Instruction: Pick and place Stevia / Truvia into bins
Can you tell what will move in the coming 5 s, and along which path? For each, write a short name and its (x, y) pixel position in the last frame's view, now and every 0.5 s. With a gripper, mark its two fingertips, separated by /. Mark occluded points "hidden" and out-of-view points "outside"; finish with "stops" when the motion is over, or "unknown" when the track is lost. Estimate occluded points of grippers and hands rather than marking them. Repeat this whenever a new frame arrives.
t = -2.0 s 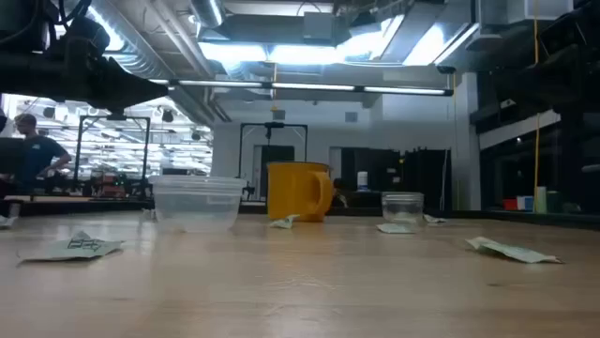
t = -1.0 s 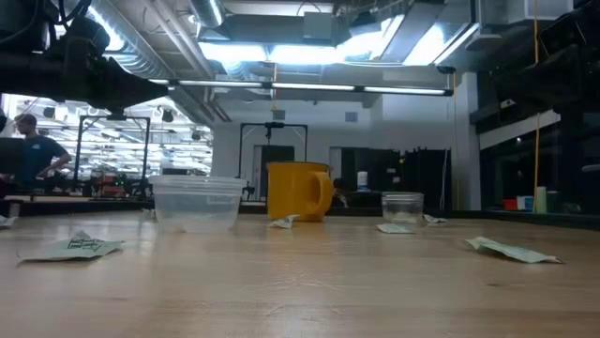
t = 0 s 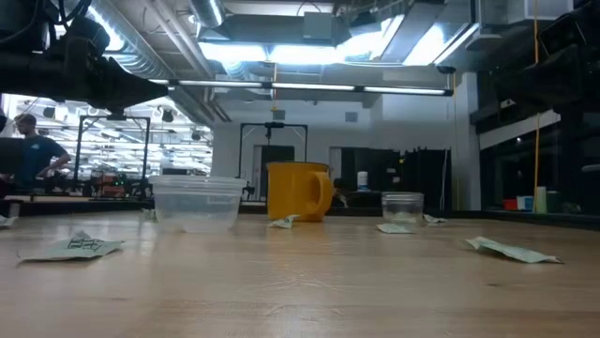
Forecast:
robot's left gripper: (166, 93)/(166, 93) (166, 93)/(166, 93) (166, 93)/(166, 93) (166, 93)/(166, 93) (166, 93)/(166, 93) (169, 105)/(169, 105) (186, 105)/(186, 105) (204, 108)/(204, 108) (207, 123)/(207, 123) (210, 118)/(210, 118) (210, 118)/(210, 118)
robot's right gripper: (495, 89)/(493, 91) (495, 89)/(493, 91) (495, 89)/(493, 91) (495, 89)/(493, 91) (482, 92)/(481, 92) (456, 119)/(456, 120) (438, 134)/(438, 134) (433, 130)/(435, 131) (429, 148)/(437, 151) (425, 164)/(436, 166) (426, 188)/(439, 189)

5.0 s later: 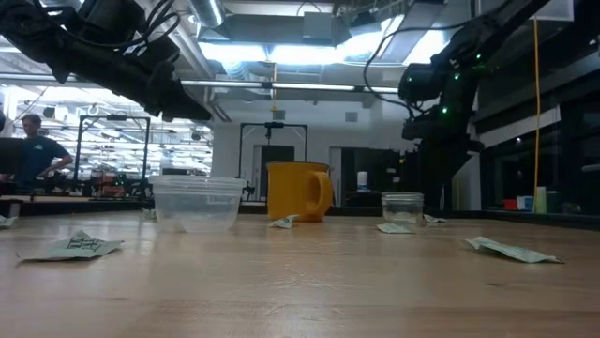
light green sweetener packet: (433, 219) (433, 219) (433, 219) (433, 219) (433, 219) (432, 203) (419, 161) (408, 135) (401, 127) (400, 138) (400, 156)
robot's right gripper: (426, 188)/(439, 189) (421, 208)/(436, 209) (421, 225)/(436, 225) (425, 228)/(435, 227) (432, 229)/(433, 228) (428, 207)/(428, 207) (418, 150)/(418, 150) (403, 134)/(403, 134) (397, 123)/(397, 123) (399, 136)/(399, 136) (400, 172)/(400, 172)

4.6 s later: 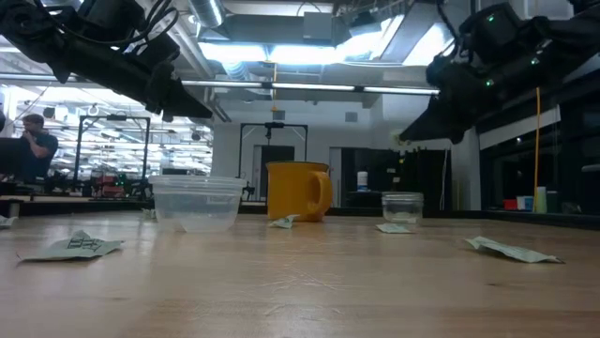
light green sweetener packet: (399, 140) (400, 160) (401, 178) (401, 191) (402, 204) (403, 215) stops
robot's left gripper: (211, 116)/(211, 116) (210, 116)/(211, 116) (210, 116)/(210, 116) (210, 116)/(210, 116) (210, 116)/(210, 116) (209, 120)/(209, 120) (204, 129)/(204, 129) (201, 131)/(202, 131) (178, 157)/(186, 154) (165, 175)/(174, 177) (153, 200)/(160, 205)
robot's right gripper: (398, 144)/(398, 144) (399, 174)/(399, 174) (396, 177)/(396, 177) (398, 195)/(398, 195) (396, 197)/(399, 198) (387, 180)/(390, 182) (366, 129)/(366, 130) (359, 132)/(359, 132) (359, 128)/(359, 128) stops

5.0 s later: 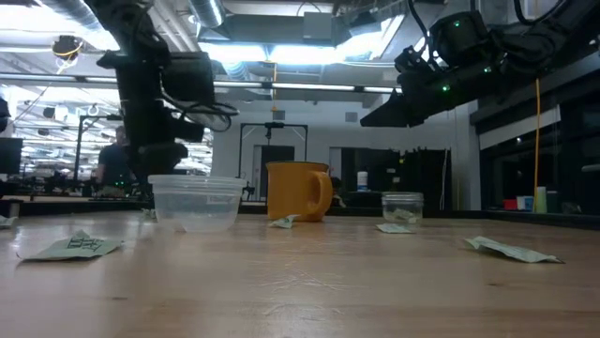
light green sweetener packet: (154, 214) hidden hidden hidden hidden (203, 161) (212, 140) (222, 114) (216, 109) (211, 129) (205, 154)
robot's left gripper: (153, 200)/(160, 205) (148, 209)/(153, 216) (149, 209)/(153, 215) (150, 214)/(150, 214) (152, 210)/(152, 210) (187, 173)/(187, 173) (228, 132)/(228, 132) (220, 121)/(220, 121) (214, 112)/(214, 112) (203, 130)/(203, 130) (193, 160)/(193, 160)

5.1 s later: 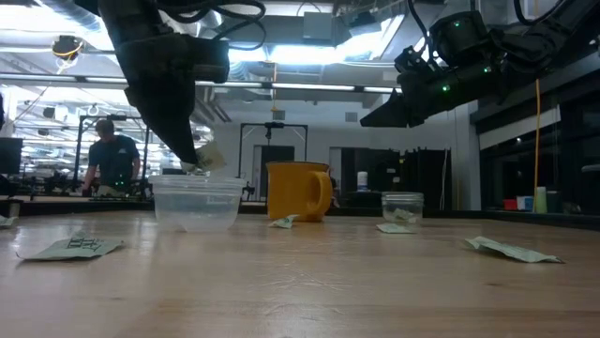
light green sweetener packet: (204, 160) (197, 184) (189, 208) (186, 218) stops
robot's left gripper: (193, 162)/(193, 162) (195, 163)/(196, 162) (198, 163)/(199, 161) (177, 152)/(177, 151) (148, 134)/(149, 131) (101, 133)/(105, 128) (91, 129)/(93, 125) (21, 144)/(29, 140) outside/(1, 189) outside outside
robot's right gripper: (358, 127)/(359, 127) (358, 127)/(359, 127) (358, 127)/(359, 127) (358, 127)/(359, 127) (358, 127)/(359, 127) (356, 122)/(357, 122) (388, 84)/(387, 84) (413, 60)/(412, 61) stops

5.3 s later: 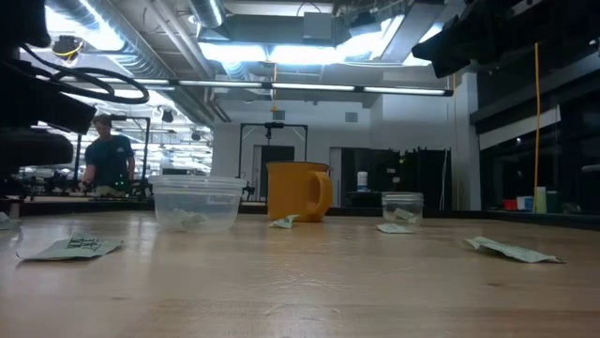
light green sweetener packet: (5, 222) (0, 179) hidden hidden hidden (31, 174) (85, 141) (122, 126) (174, 122) (196, 151) (197, 178)
robot's left gripper: outside outside outside outside outside (29, 186)/(29, 186) (109, 132)/(109, 132) (135, 124)/(135, 124) (190, 122)/(190, 121) (206, 152)/(206, 152) (207, 178)/(207, 178)

